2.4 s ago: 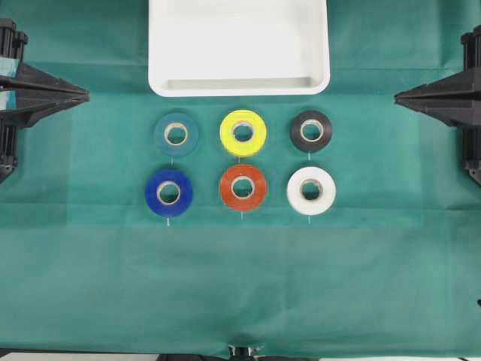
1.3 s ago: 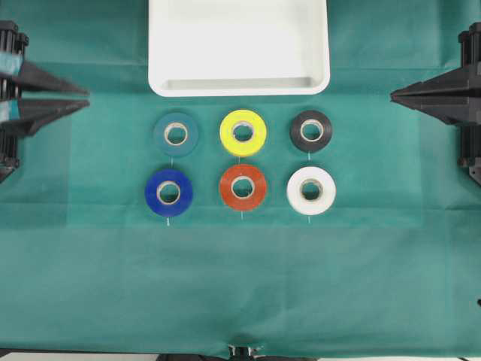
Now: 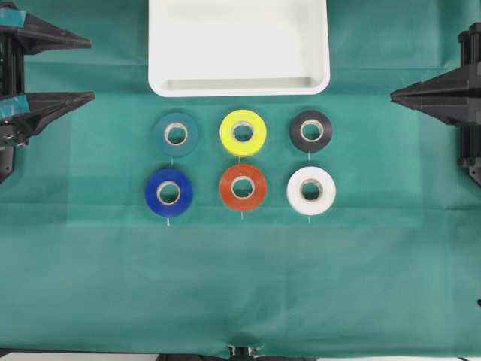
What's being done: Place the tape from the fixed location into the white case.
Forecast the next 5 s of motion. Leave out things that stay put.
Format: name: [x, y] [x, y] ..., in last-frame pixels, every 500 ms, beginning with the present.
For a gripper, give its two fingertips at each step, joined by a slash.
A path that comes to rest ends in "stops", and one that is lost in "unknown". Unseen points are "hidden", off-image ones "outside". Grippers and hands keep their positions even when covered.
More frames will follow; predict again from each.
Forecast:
left gripper: [92, 44]/[95, 96] [116, 46]/[120, 97] [193, 46]/[199, 96] [251, 43]/[257, 93] [261, 50]/[267, 100] [247, 66]/[254, 118] [238, 79]/[247, 131] [231, 82]/[248, 132] [226, 84]/[250, 130] [222, 85]/[256, 126] [222, 87]/[260, 125]
right gripper: [391, 93]/[391, 99] [391, 93]/[391, 99] [389, 94]/[389, 100] [388, 95]/[388, 101] [388, 96]/[388, 102] [388, 96]/[388, 102] [387, 96]/[387, 102] [386, 97]/[386, 103] [385, 98]/[385, 104] stops

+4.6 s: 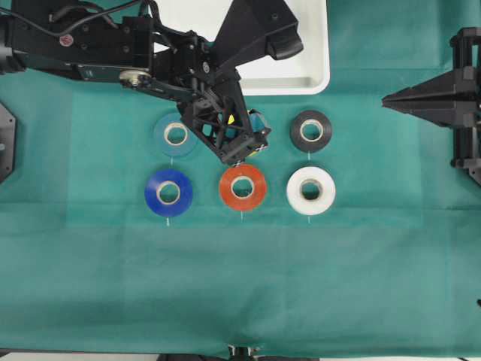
left gripper: [221, 85]/[258, 124] [222, 87]/[260, 126] [225, 105]/[260, 139] [226, 110]/[260, 143] [227, 115]/[259, 146] [227, 117]/[259, 148] [227, 118]/[259, 148] [228, 119]/[259, 149] [231, 122]/[254, 144] [232, 123]/[253, 143] [225, 123]/[247, 144]

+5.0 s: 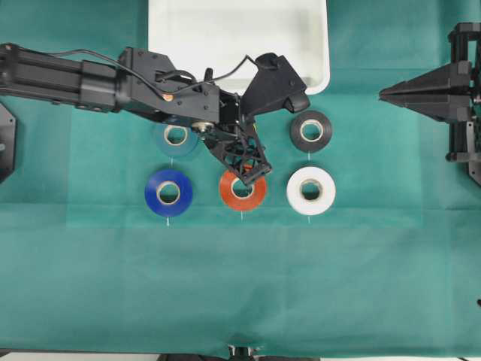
yellow tape roll: [234, 132] [233, 117] [234, 106] [235, 100] [235, 100] [235, 97] [231, 67] [226, 30] hidden hidden hidden
left gripper: [225, 123]/[247, 144] [222, 108]/[246, 130] [223, 97]/[248, 121] [223, 90]/[249, 116] [223, 90]/[249, 116] [223, 87]/[248, 113] [219, 56]/[245, 82] [214, 19]/[240, 44] outside outside outside

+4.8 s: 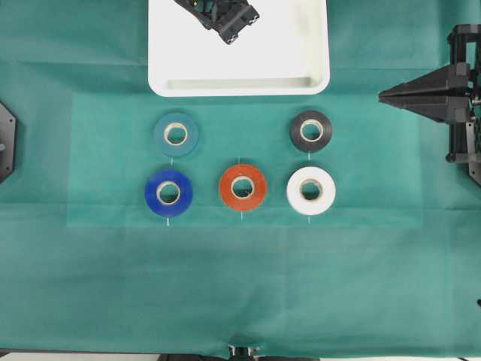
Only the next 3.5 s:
yellow tape roll: hidden [221, 6] [222, 17] [223, 27] [224, 36] stops
left gripper: outside [210, 0]/[234, 19] [212, 10]/[234, 29] [213, 19]/[234, 39] [213, 26]/[235, 47] [212, 20]/[239, 46] [210, 15]/[243, 44] [210, 11]/[246, 44]

